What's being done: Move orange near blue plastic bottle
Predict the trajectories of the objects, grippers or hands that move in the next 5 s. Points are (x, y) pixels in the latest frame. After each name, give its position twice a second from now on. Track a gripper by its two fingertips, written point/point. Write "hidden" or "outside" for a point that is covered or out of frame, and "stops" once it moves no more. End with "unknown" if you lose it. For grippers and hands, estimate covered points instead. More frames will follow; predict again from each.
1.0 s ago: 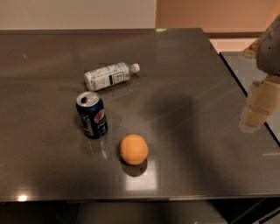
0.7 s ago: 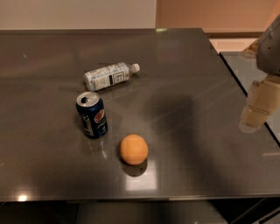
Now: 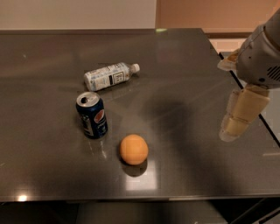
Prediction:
orange: (134, 150) (134, 150) (134, 150) (134, 150) (134, 150) (134, 150) (134, 148) (135, 140) (136, 119) (137, 100) (136, 92)
robot gripper: (227, 137)/(219, 65) (198, 155)/(192, 78) (172, 168)/(169, 92) (158, 176)/(156, 102) (145, 184)/(144, 110) (136, 183)/(136, 116) (132, 172)/(132, 125) (131, 155)/(131, 124) (133, 133)/(133, 105) (133, 112)/(134, 87) (131, 101)/(133, 78)

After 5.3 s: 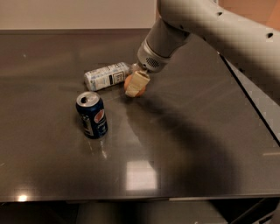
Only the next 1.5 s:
robot gripper: (130, 95)/(133, 71) (131, 90)/(133, 69) (130, 92)/(135, 65) (128, 95)/(136, 63)

